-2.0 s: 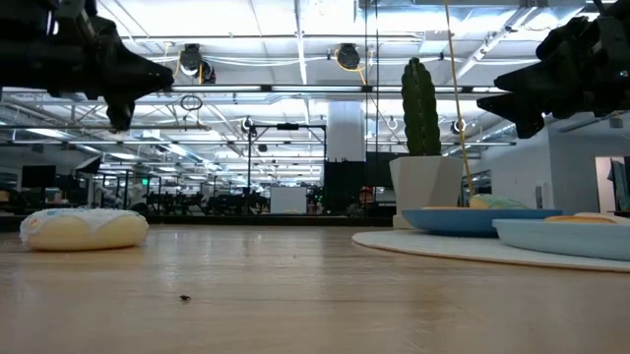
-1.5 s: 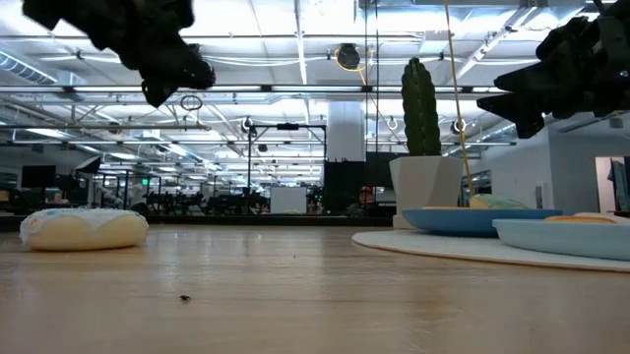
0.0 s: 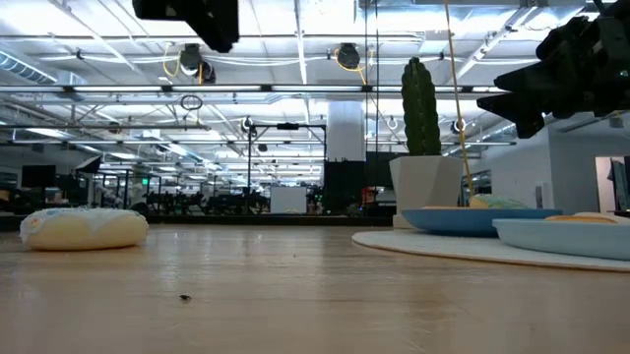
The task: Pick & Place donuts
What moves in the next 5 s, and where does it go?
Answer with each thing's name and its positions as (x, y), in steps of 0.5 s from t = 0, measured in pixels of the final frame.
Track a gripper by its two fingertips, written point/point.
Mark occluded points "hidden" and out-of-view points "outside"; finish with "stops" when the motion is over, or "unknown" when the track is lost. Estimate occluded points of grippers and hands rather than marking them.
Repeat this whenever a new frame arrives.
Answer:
white frosted donut with sprinkles: (85, 229) (85, 229) (85, 229) (85, 229) (85, 229) (85, 229) (85, 229) (87, 229) (100, 228) (215, 181) (334, 140)
robot's left gripper: (230, 54)/(234, 47) (213, 83)/(217, 79) (211, 83)/(217, 79) (209, 84)/(215, 80) (155, 154)/(174, 153) (94, 143)/(105, 149) (44, 190)/(51, 214) (76, 239)/(73, 262) (121, 242)/(121, 244) (210, 188)/(211, 189) (341, 109)/(342, 110)

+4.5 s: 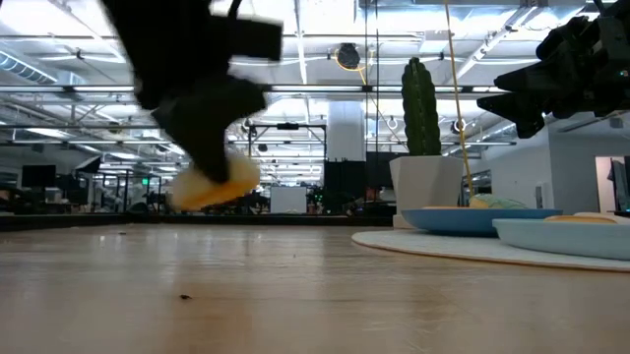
white frosted donut with sprinkles: (215, 181) (334, 140) (395, 100) (364, 64) (323, 38) (325, 34) (326, 44) (327, 53) (326, 54) (324, 50) (324, 41)
robot's left gripper: (210, 188)/(211, 189) (341, 109)/(342, 110) (433, 127)/(434, 127) (353, 69)/(353, 69) (314, 13)/(312, 12) (315, 32)/(315, 31) (316, 44)/(315, 43) (319, 47)/(319, 47) (319, 51)/(318, 50) (320, 48)/(318, 46) (308, 19)/(306, 15)
robot's right gripper: (492, 99)/(480, 114) (492, 99)/(480, 114) (492, 99)/(480, 114) (491, 99)/(479, 113) (480, 91)/(474, 105) (475, 78)/(468, 97) (461, 67)/(450, 81) (398, 55)/(391, 68) (350, 64)/(350, 78) (351, 52)/(351, 53) (365, 78)/(365, 78)

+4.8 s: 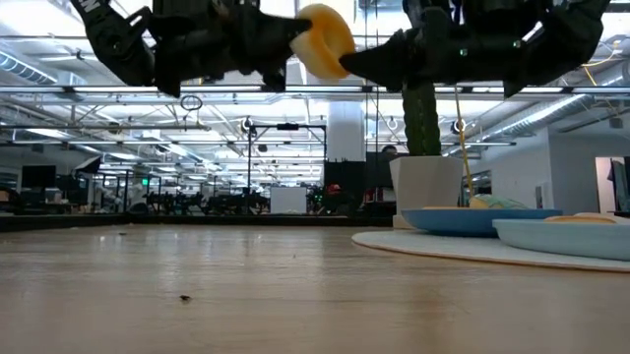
white frosted donut with sprinkles: (323, 42) (326, 38) (330, 31) (375, 84) (421, 136) (463, 172) (494, 192) (492, 194) stops
robot's left gripper: (317, 30)/(315, 26) (304, 33)/(303, 29) (308, 18)/(307, 14) (311, 26)/outside (306, 58)/(310, 34) (305, 66)/(309, 43) (305, 67)/(309, 44) (305, 68)/(309, 44) (305, 67)/(309, 44) (246, 79)/(246, 61) (197, 87)/(186, 64)
robot's right gripper: (353, 69)/(353, 69) (377, 67)/(377, 67) (372, 59)/(372, 59) (378, 73)/(378, 73) (441, 119)/(441, 119) (473, 151)/(473, 151) (504, 175)/(504, 174) (502, 175)/(503, 166) (483, 117)/(487, 115) (489, 74)/(489, 80) (501, 58)/(500, 70)

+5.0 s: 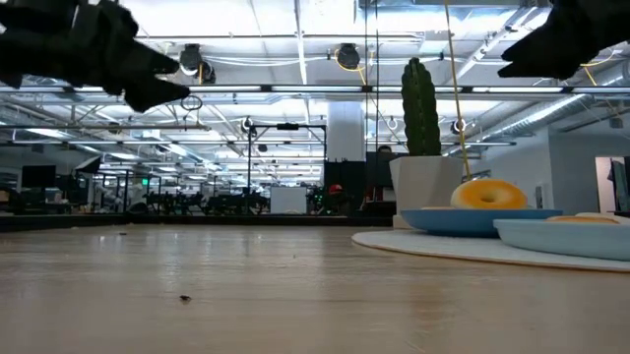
robot's left gripper: (197, 87)/(186, 64) (171, 88)/(144, 61) (164, 97)/(138, 70) (162, 97)/(132, 69) (159, 94)/(124, 64) (160, 94)/(126, 64) (160, 100)/(127, 70) (161, 101)/(130, 72) (161, 101)/(130, 72) (162, 92)/(129, 81) (162, 96)/(129, 77)
robot's right gripper: (501, 58)/(500, 70) (518, 48)/(506, 66) (516, 44)/(500, 64) (505, 51)/(490, 69) (493, 59)/(486, 71) (481, 89)/(480, 98) (481, 99)/(480, 108) (490, 97)/(478, 107) stops

